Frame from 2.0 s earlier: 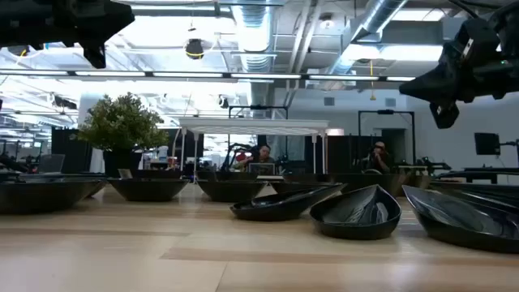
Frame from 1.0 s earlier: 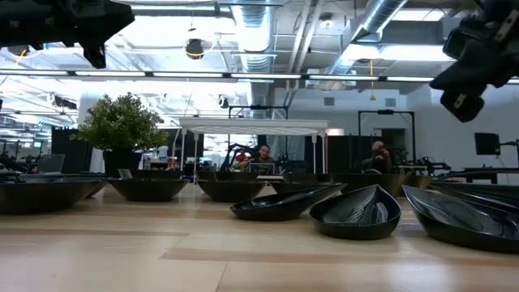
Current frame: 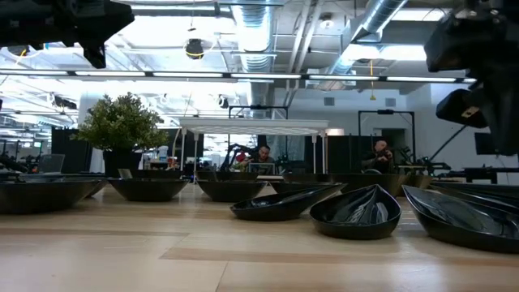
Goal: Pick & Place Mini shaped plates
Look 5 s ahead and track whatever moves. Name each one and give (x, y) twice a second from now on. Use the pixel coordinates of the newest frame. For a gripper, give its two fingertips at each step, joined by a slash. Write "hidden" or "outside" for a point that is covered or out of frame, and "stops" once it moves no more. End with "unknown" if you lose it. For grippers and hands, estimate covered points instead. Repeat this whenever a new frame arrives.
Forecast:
black teardrop mini plate: (483, 195) (483, 195) (483, 195) (483, 195) (483, 194) (488, 180) (430, 135) (357, 83) (299, 49) (299, 86) (302, 111)
right gripper: (508, 154)/(501, 151) (505, 181)/(488, 179) (503, 198)/(482, 193) (501, 201)/(482, 197) (496, 199)/(487, 196) (495, 182)/(489, 180) (437, 138)/(433, 136) (363, 86)/(363, 86) (304, 53)/(308, 53) (305, 89)/(308, 89) (307, 114)/(310, 114)

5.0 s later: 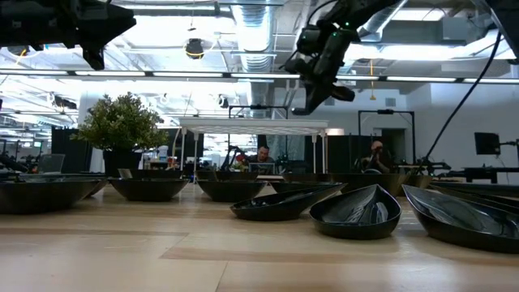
right gripper: (307, 114)/(310, 114) (308, 117)/(311, 117) (302, 118)/(306, 118) (302, 118)/(305, 118) (302, 118)/(305, 118) (301, 118)/(305, 119) (300, 121)/(307, 121) (299, 123)/(308, 124) (299, 121)/(308, 123) (319, 105)/(327, 108) (369, 54)/(375, 52)

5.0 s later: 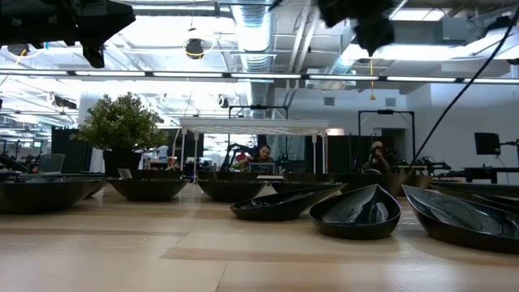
black teardrop mini plate: (485, 206) (485, 206) (485, 206) (485, 206) (485, 206) (485, 206) (485, 206) (485, 206) (486, 207) (485, 196) (451, 126)
right gripper: (369, 54)/(375, 52) (456, 47)/(466, 47) (517, 148)/(508, 144) (515, 175)/(499, 169) (510, 202)/(490, 195) (509, 213)/(487, 205) (511, 215)/(491, 208) (507, 216)/(488, 209) (500, 216)/(485, 210) (494, 200)/(487, 198) (449, 132)/(445, 130)

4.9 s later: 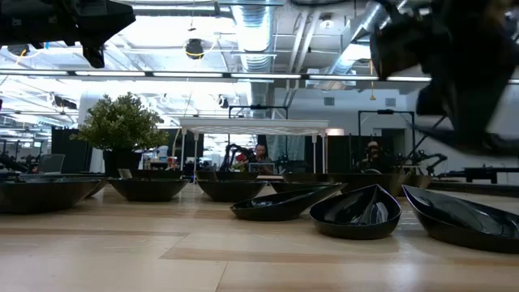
black teardrop mini plate: (473, 141) (363, 65) (302, 50) (298, 76) (295, 103) (294, 110) (295, 119) stops
right gripper: (470, 147)/(465, 144) (365, 73)/(367, 73) (306, 57)/(309, 57) (303, 81)/(306, 81) (299, 105)/(302, 105) (298, 112)/(301, 112) (296, 111)/(302, 113) (308, 77)/(313, 78) outside outside (513, 101)/(500, 97)

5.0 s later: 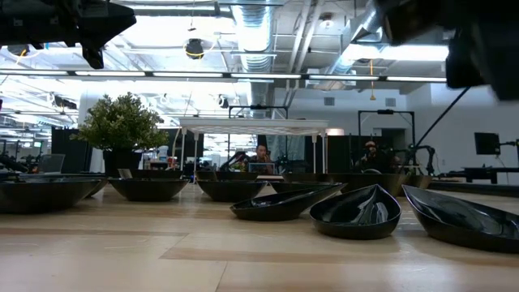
black teardrop mini plate: (470, 221) (470, 221) (470, 221) (470, 221) (470, 219) (469, 218) (469, 183) (418, 78) (311, 64) (303, 89) (295, 114)
right gripper: (513, 101)/(500, 97) (490, 198)/(482, 195) (432, 203)/(426, 196) (444, 208)/(437, 201) (447, 210)/(442, 204) (449, 212)/(444, 207) (449, 182)/(445, 179) (398, 88)/(401, 86) (315, 67)/(319, 67) (306, 90)/(310, 90) (298, 114)/(301, 114)

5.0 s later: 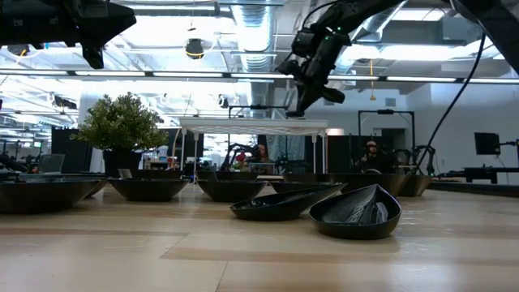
left gripper: (136, 21)/(133, 11) (136, 21)/(133, 11) (136, 21)/(133, 11) (136, 21)/(133, 11) (136, 22)/(133, 12) (137, 23)/(134, 13) (137, 24)/(135, 15) (133, 13)/(129, 4) (130, 7)/(126, 0) stops
right gripper: (298, 114)/(301, 114) (299, 115)/(302, 115) (297, 117)/(301, 118) (296, 118)/(301, 118) (301, 100)/(306, 102) (307, 77)/(313, 80) (313, 55)/(319, 59) (329, 11)/(338, 18) (364, 80)/(382, 86) (379, 157)/(400, 155) (374, 191)/(405, 193)

